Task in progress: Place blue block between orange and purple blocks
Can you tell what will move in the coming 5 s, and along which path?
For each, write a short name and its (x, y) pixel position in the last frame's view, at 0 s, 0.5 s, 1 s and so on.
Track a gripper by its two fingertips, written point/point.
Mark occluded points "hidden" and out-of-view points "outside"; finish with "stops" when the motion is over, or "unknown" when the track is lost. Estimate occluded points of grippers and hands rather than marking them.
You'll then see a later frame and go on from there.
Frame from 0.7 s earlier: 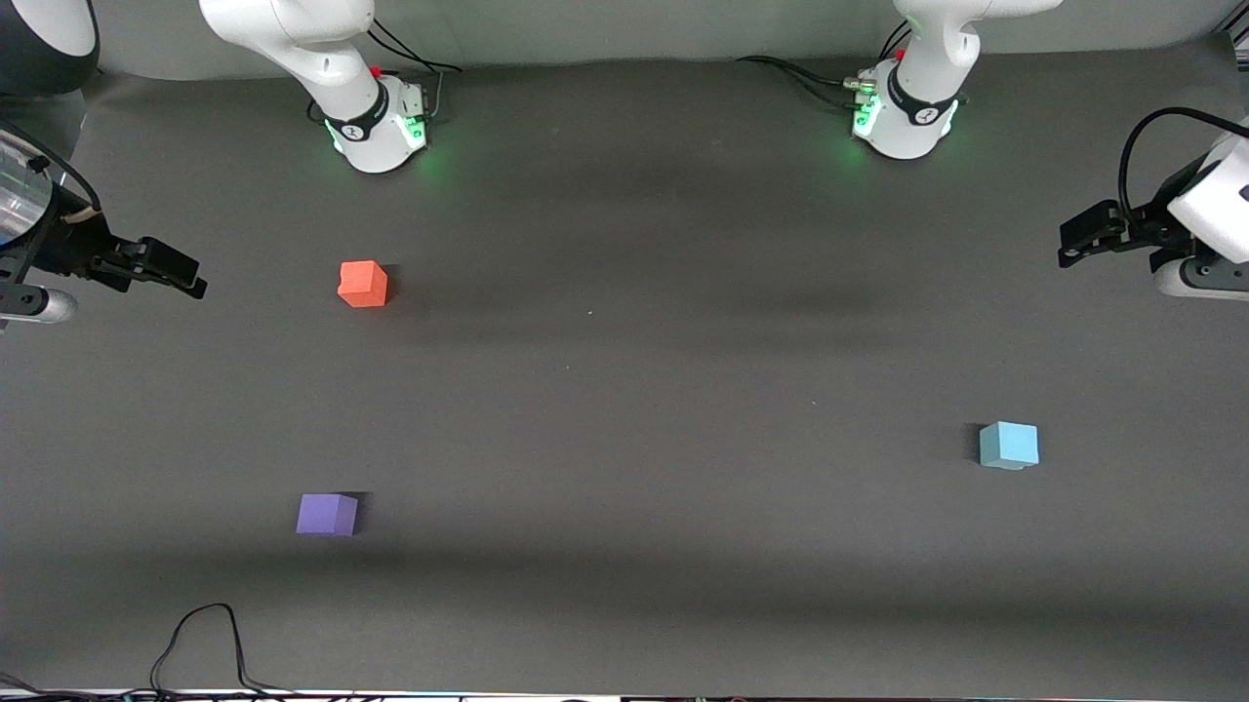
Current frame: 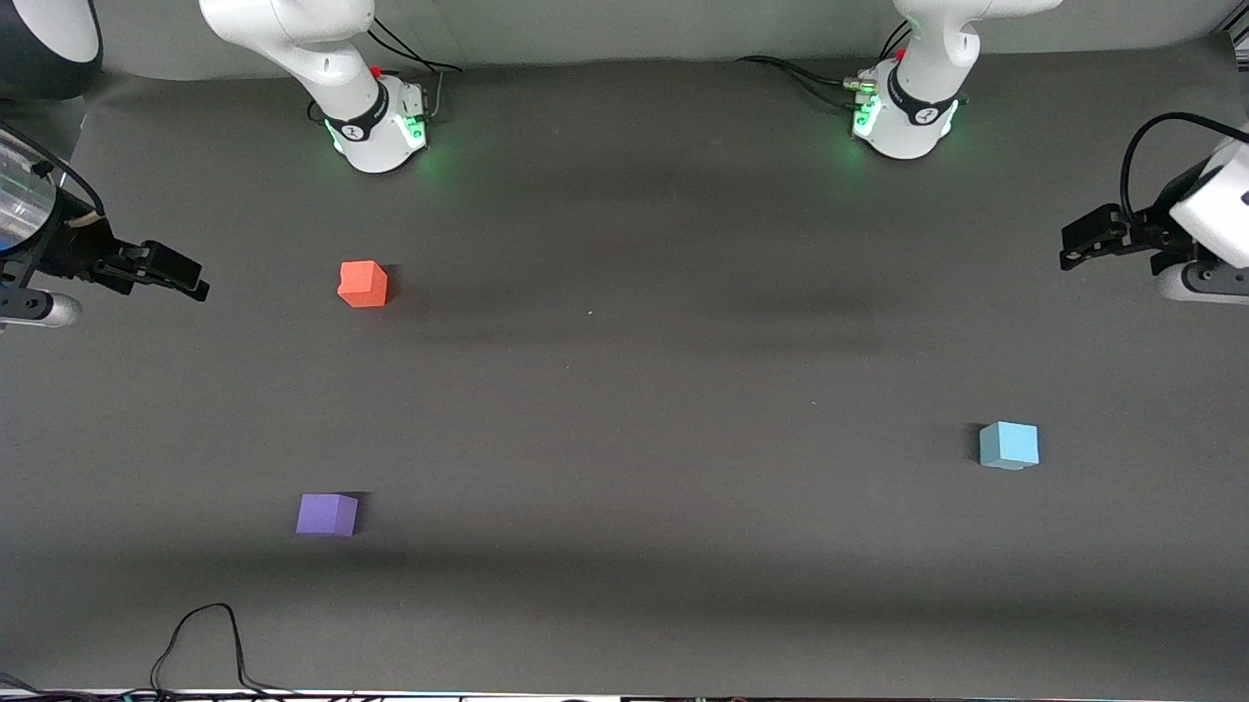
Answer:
light blue block: (1009, 445) (1009, 445) (1009, 445) (1009, 445) (1009, 445) (1009, 445) (1010, 446) (1031, 447) (1062, 445) hidden (601, 337)
robot's left gripper: (1068, 264)/(1153, 269) (1125, 336)/(1208, 341) (1135, 428)/(1217, 436) (1079, 455)/(1152, 464) (1013, 454)/(1074, 462) (986, 442)/(1042, 450) (987, 446)/(1028, 451) (1013, 452)/(1048, 456) (1003, 437)/(1044, 437) (713, 382)/(751, 380) (591, 338)/(622, 339)

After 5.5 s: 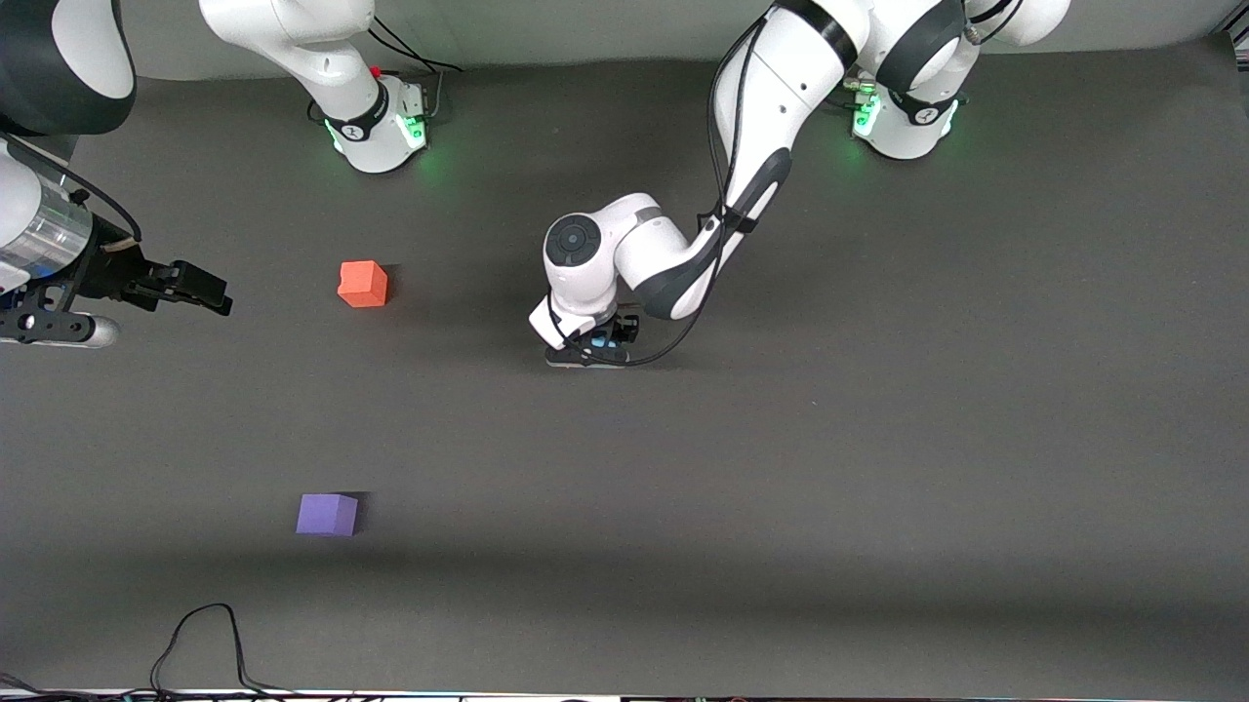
light blue block: (599, 343) (599, 343) (599, 343) (599, 343) (599, 343) (598, 344) (594, 346) (516, 361) (434, 373) (349, 384) (355, 391)
robot's left gripper: (583, 345)/(614, 345) (589, 368)/(643, 365) (803, 407)/(869, 401) (1048, 360)/(1125, 363) (1085, 303)/(1173, 308) (1082, 284)/(1172, 289) (1080, 284)/(1170, 289) (1067, 282)/(1155, 288) stops
robot's right gripper: (159, 304)/(226, 308) (177, 317)/(245, 319) (335, 329)/(400, 332) (508, 352)/(568, 358) (575, 353)/(626, 361) (576, 337)/(625, 344) (580, 342)/(609, 346) (524, 356)/(556, 361) (354, 377)/(387, 381) (332, 381)/(361, 382) (339, 389)/(371, 389)

